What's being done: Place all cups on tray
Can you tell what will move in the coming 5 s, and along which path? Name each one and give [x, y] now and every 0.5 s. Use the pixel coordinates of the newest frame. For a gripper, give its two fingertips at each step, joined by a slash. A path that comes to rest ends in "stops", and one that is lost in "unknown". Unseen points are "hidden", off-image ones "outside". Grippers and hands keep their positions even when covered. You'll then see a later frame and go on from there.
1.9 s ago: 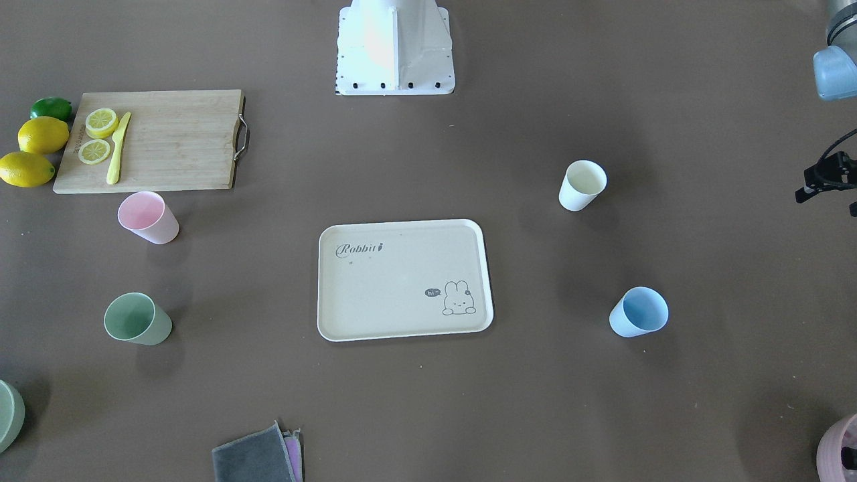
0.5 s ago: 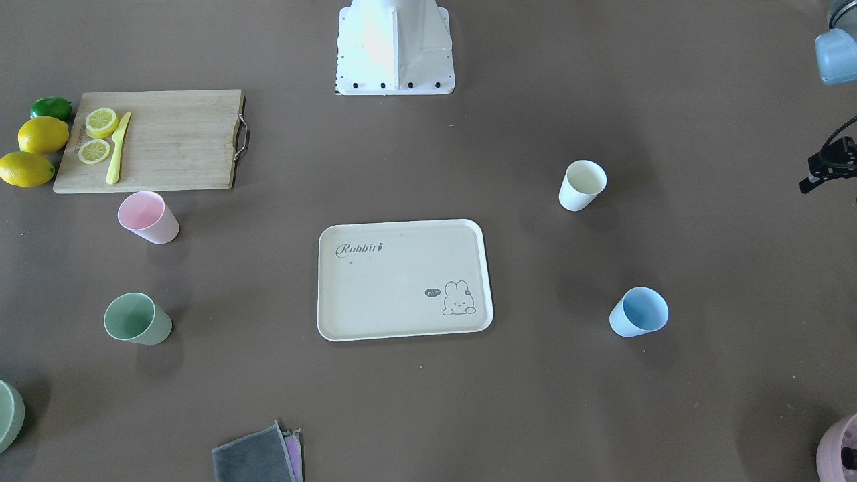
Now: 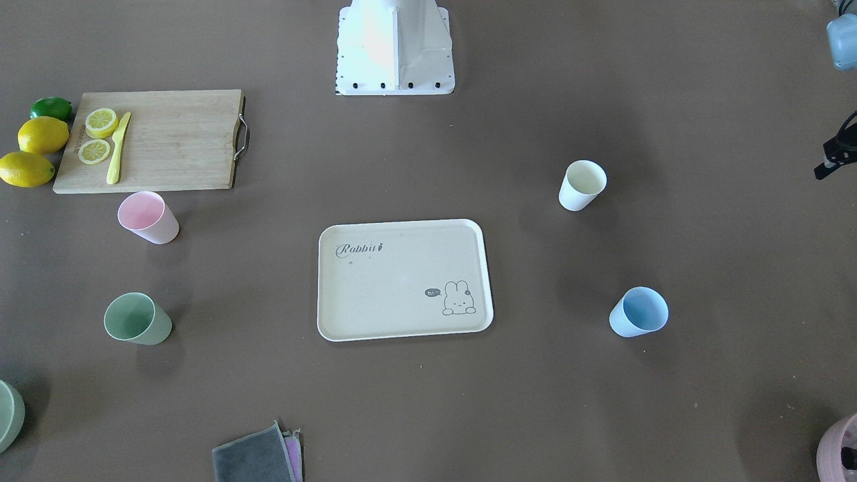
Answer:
pink cup: [149, 217] [149, 217] [149, 217] [150, 216] [155, 212] [179, 221] [233, 232] [287, 237] [321, 235] [334, 239] [346, 242]
cream cup: [583, 185] [583, 185] [583, 185] [583, 185] [583, 185] [583, 185] [576, 185] [564, 185] [538, 195] [500, 224] [461, 253]
robot's left gripper: outside/[818, 177] [841, 185]/[791, 174] [766, 180]/[718, 170] [752, 179]/[704, 170] [700, 169]/[654, 162] [641, 173]/[602, 167] [612, 186]/[583, 182] [584, 191]/[580, 190] [552, 195]/[551, 194] [490, 224]/[489, 224] [479, 254]/[472, 254]
robot's right gripper: outside [53, 222]/[1, 245] [131, 220]/[85, 238] [144, 215]/[106, 230] [140, 218]/[131, 222] [160, 228]/[158, 228] [206, 240]/[205, 240] [275, 245]/[274, 246] [310, 241]/[308, 241] [332, 242]/[324, 244] [268, 261]/[223, 271]

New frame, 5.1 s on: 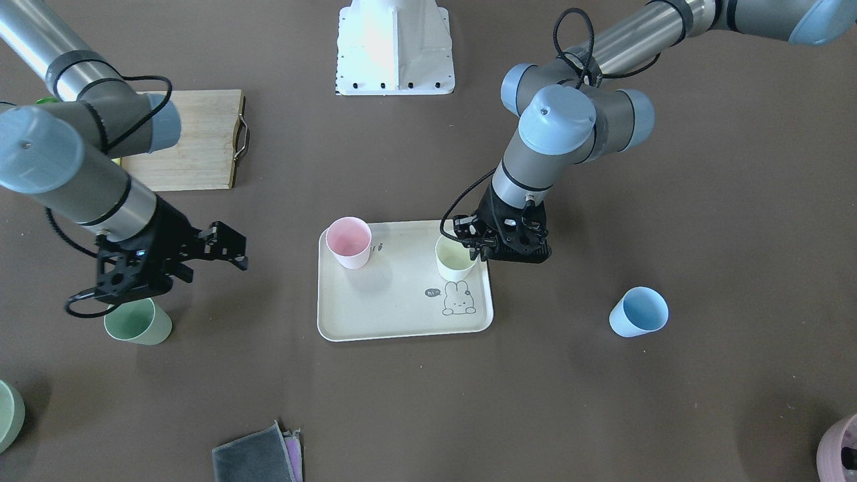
green cup: [137, 319] [137, 319] [138, 319] [159, 324] [185, 326] [240, 314] [295, 302] [343, 292] stops
blue cup: [639, 312] [639, 312] [639, 312] [639, 312] [635, 312] [611, 311] [586, 310] [559, 309] [516, 303] [472, 298] [460, 296]
robot's left gripper: [481, 257]/[471, 256] [523, 273]/[480, 271] [568, 289]/[516, 287] [669, 316]/[614, 311] [720, 318]/[667, 313] [700, 312]/[655, 307] [659, 312]/[650, 310] [574, 308]/[573, 308] [494, 297]/[493, 297] [481, 296]/[478, 296] [594, 304]/[549, 299]
robot's right gripper: [245, 267]/[196, 278] [150, 307]/[97, 317] [135, 320]/[83, 328] [125, 324]/[116, 325] [173, 332]/[172, 332] [280, 313]/[278, 313] [317, 298]/[315, 298] [328, 294]/[320, 294] [324, 296]/[283, 298] [213, 305]/[158, 311] [98, 312]/[41, 320]

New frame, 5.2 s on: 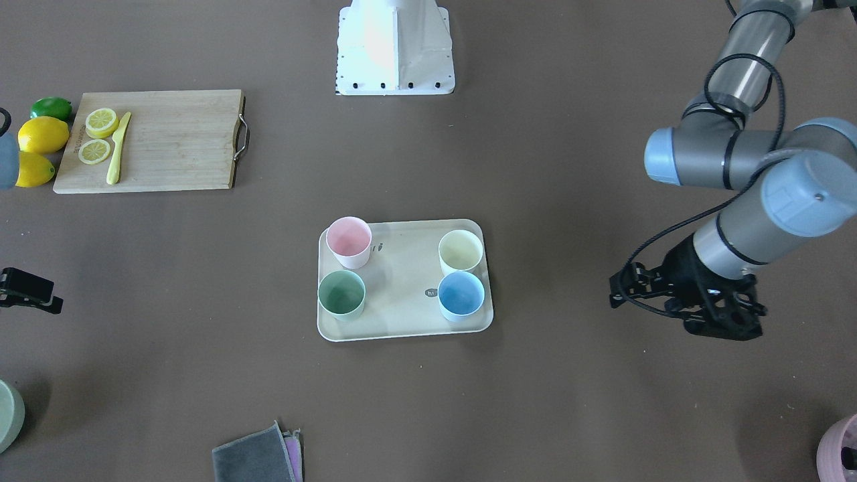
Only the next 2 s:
robot's left gripper: [662, 310]/[612, 302] [814, 295]/[758, 282] outside/[827, 247] outside/[846, 199] outside/[841, 187]
robot's right gripper: [60, 308]/[2, 317] outside outside outside outside

